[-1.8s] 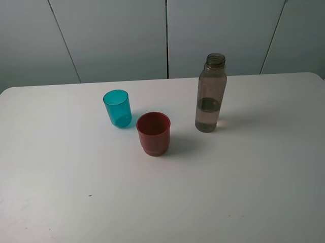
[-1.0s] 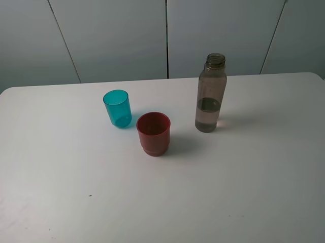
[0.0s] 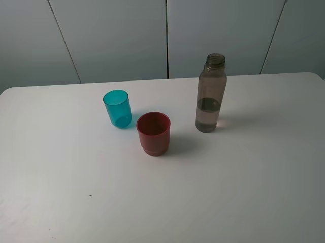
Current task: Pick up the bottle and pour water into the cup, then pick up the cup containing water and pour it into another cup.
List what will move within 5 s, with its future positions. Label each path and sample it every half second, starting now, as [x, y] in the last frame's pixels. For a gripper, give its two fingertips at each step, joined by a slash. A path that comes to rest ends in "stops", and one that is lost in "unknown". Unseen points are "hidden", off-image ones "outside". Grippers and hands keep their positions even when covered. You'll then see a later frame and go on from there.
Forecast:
smoky translucent bottle: [210, 94] [210, 94] [210, 94] [210, 94] [210, 94] [210, 94] [210, 94] [212, 92] [212, 92] [208, 78] [190, 58]
black robot gripper: outside outside outside [227, 113]/[218, 98] [215, 127]/[205, 112] [204, 118]/[196, 102] [196, 111]/[190, 95] [194, 109]/[192, 92] [193, 109]/[193, 92] [192, 100]/[190, 83] [181, 87]/[176, 69]

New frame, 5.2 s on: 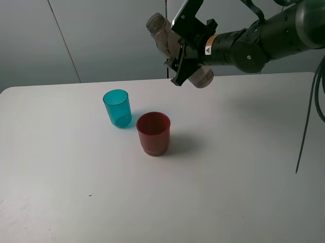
smoky translucent bottle: [180, 51] [157, 67] [152, 71] [152, 72] [151, 73] [152, 69] [154, 63] [152, 58] [149, 54] stops
black robot gripper: [174, 83]/[168, 64] [160, 97]/[151, 81] [159, 101]/[149, 86] [162, 101]/[151, 88] [164, 102]/[152, 90] [168, 98]/[156, 87] [173, 92]/[160, 83] [171, 87]/[159, 78] [169, 82]/[157, 73] [170, 80]/[158, 72] [171, 79]/[159, 71]

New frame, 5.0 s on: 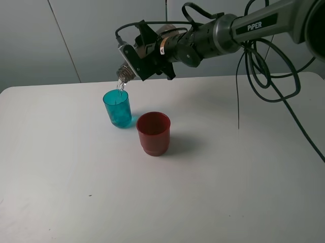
smoky translucent bottle: [149, 52] [144, 49] [142, 45] [141, 43] [141, 43] [141, 43] [145, 40] [152, 24] [178, 19] [200, 39] [214, 52]
black robot gripper: [171, 78]/[159, 71] [167, 76]/[154, 69] [166, 72]/[153, 65] [166, 69]/[153, 63] [166, 68]/[153, 62] [165, 69]/[152, 62] [159, 70]/[148, 60] [142, 50]/[139, 34] [157, 30]/[161, 19] [180, 53]/[183, 42] [195, 67]/[198, 55]

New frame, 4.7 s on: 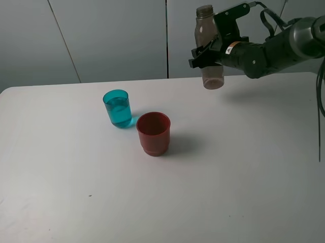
smoky translucent bottle: [209, 48] [218, 56] [228, 64] [234, 70] [230, 72] stops
black robot gripper: [190, 64]/[193, 52] [198, 69]/[203, 58] [207, 75]/[212, 64] [213, 80]/[218, 69] [212, 80]/[212, 69] [219, 61]/[215, 53] [231, 46]/[222, 40] [214, 57]/[201, 52] [166, 88]/[152, 83] [136, 100]/[124, 93] [114, 115]/[105, 99]

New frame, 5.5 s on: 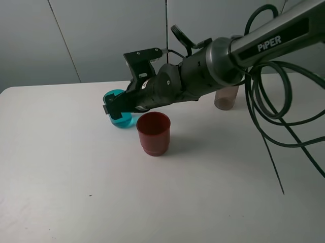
black robot gripper: [111, 115]/[106, 99] [110, 120]/[107, 104] [109, 125]/[106, 109] [107, 125]/[104, 109] [103, 125]/[100, 109] [103, 125]/[100, 110] [103, 126]/[99, 111] [101, 124]/[98, 110] [101, 123]/[98, 109] [101, 123]/[100, 109] [100, 121]/[103, 108]

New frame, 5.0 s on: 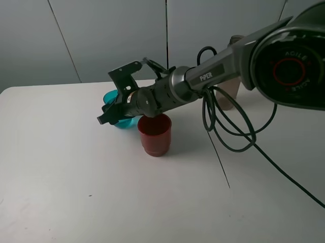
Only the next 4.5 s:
teal translucent cup: [118, 109] [112, 88] [132, 77] [168, 81] [190, 93] [202, 105] [195, 111] [187, 107] [184, 104] [183, 101]
black robot gripper: [100, 121]/[104, 108] [91, 100]/[96, 86] [111, 86]/[115, 70] [150, 92]/[154, 74] [176, 108]/[179, 89] [190, 125]/[194, 105] [186, 136]/[184, 117] [181, 136]/[176, 119] [182, 133]/[175, 117] [185, 131]/[176, 114]

